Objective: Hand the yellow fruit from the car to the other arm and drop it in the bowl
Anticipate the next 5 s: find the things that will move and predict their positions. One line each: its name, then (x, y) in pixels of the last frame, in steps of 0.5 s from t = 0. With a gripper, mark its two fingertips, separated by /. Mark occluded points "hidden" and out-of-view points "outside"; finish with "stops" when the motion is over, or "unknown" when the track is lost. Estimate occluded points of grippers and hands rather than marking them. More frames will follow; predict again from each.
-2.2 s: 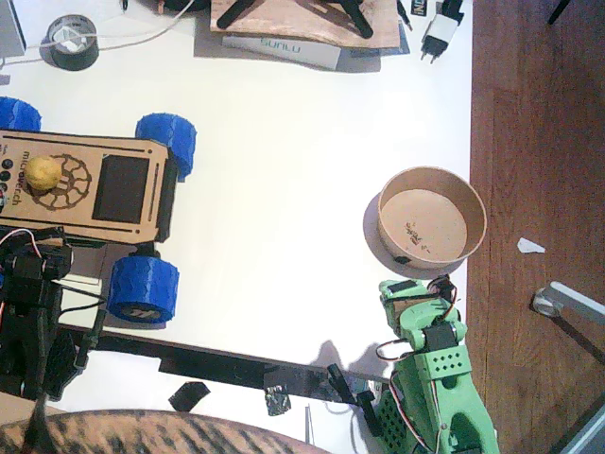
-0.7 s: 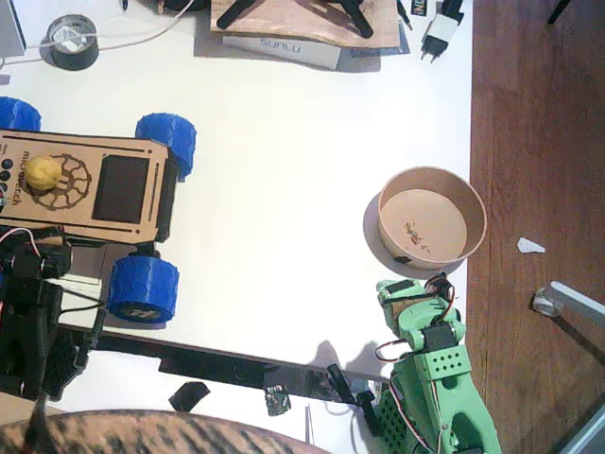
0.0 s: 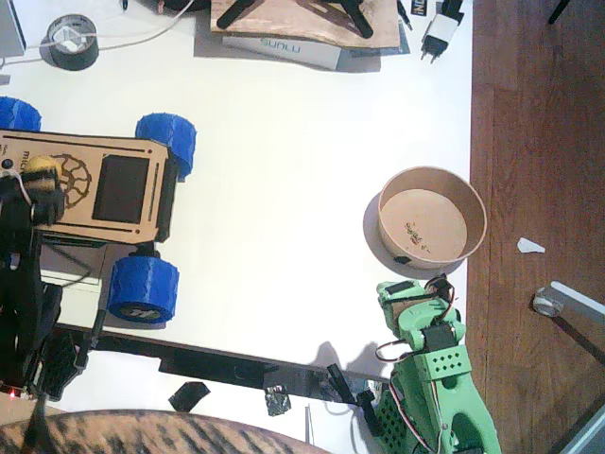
yellow fruit: (43, 173) (43, 173) (43, 173) (43, 173) (43, 173) (43, 173) (44, 172) (44, 172) (52, 172) (71, 172) (90, 171)
left gripper: (51, 189)/(51, 199) (41, 178)/(41, 194) (31, 167)/(31, 189) (26, 158)/(25, 187) (29, 152)/(28, 187) (37, 150)/(36, 188) (49, 151)/(45, 188) (52, 153)/(49, 188) (59, 156)/(56, 188) (74, 155)/(74, 189) (89, 155)/(92, 189)

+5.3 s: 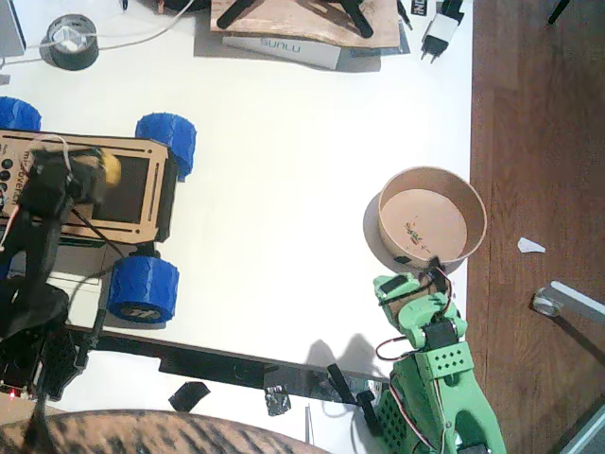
yellow fruit: (101, 171) (173, 238) (219, 298) (219, 302) (222, 306) stops
left gripper: (98, 154)/(102, 189) (169, 221)/(171, 256) (218, 279)/(219, 313) (217, 284)/(219, 317) stops
right gripper: (375, 281)/(377, 291) (343, 270)/(345, 278) (301, 293)/(304, 298) (275, 327)/(279, 320) (253, 335)/(261, 320) (235, 330)/(253, 303) (222, 323)/(239, 298) (215, 324)/(229, 303) (221, 327)/(239, 311) (219, 333)/(242, 314) (216, 328)/(239, 309)

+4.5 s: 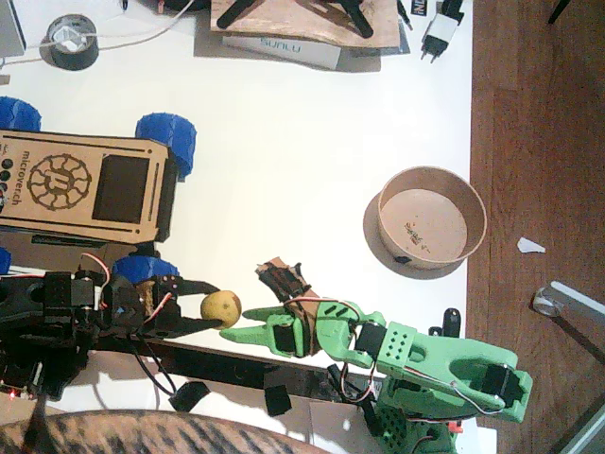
yellow fruit: (221, 309) (219, 307) (218, 307) (218, 304) (218, 302) (216, 296) (216, 295) (214, 291) (212, 284) (214, 284) (219, 286)
left gripper: (219, 289)/(222, 323) (217, 288)/(220, 321) (216, 287)/(219, 320) (216, 285)/(220, 318) (216, 283)/(220, 315) (213, 277)/(218, 309) (212, 276)/(218, 308) (211, 273)/(216, 305) (208, 266)/(214, 298) (210, 266)/(216, 299) (215, 268)/(220, 301)
right gripper: (219, 333)/(242, 314) (216, 328)/(239, 309) (214, 325)/(238, 308) (215, 316)/(241, 300) (216, 307)/(244, 292) (213, 302)/(239, 286) (211, 301)/(237, 286) (210, 298)/(234, 283) (208, 291)/(230, 277) (208, 292)/(232, 278) (210, 294)/(239, 280)

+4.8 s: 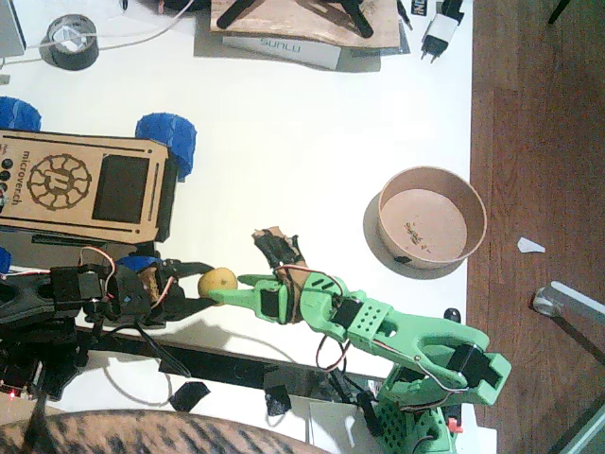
yellow fruit: (217, 287) (220, 285) (223, 285) (226, 285) (226, 282) (226, 281) (233, 279) (237, 278) (268, 251) (328, 221) (387, 192)
left gripper: (214, 269)/(218, 302) (217, 267)/(221, 301) (221, 267)/(225, 300) (224, 267)/(228, 301) (224, 264)/(229, 298) (225, 263)/(229, 297) (211, 231)/(232, 297) (198, 227)/(218, 298) (161, 222)/(171, 272) (122, 236)/(129, 269) (84, 250)/(86, 265)
right gripper: (209, 294)/(236, 279) (212, 294)/(243, 281) (215, 293)/(245, 282) (215, 291)/(241, 280) (216, 288)/(237, 277) (216, 287)/(238, 277) (225, 284)/(242, 275) (229, 283)/(246, 274) (259, 252)/(274, 253) (324, 218)/(333, 229) (388, 185)/(391, 204)

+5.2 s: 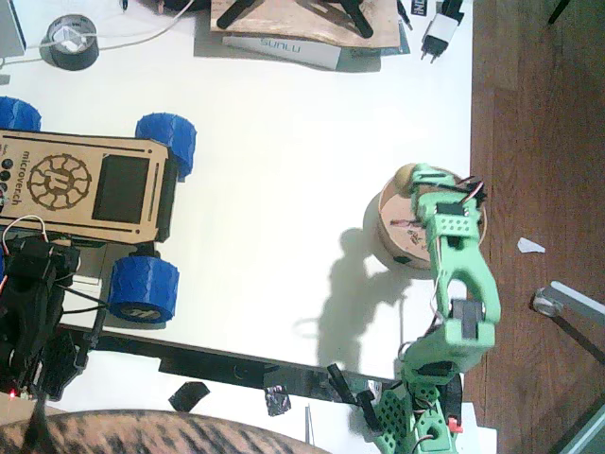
yellow fruit: (411, 181) (417, 179) (420, 182) (419, 188) (410, 200) (402, 212) stops
right gripper: (414, 171)/(415, 194) (421, 168)/(420, 192) (424, 171)/(422, 195) (425, 173)/(423, 199) (419, 177)/(418, 204) (413, 182)/(414, 209) (397, 217)/(400, 241) (394, 244)/(395, 262) (389, 261)/(390, 272) (384, 270)/(385, 281) (380, 279)/(381, 291)

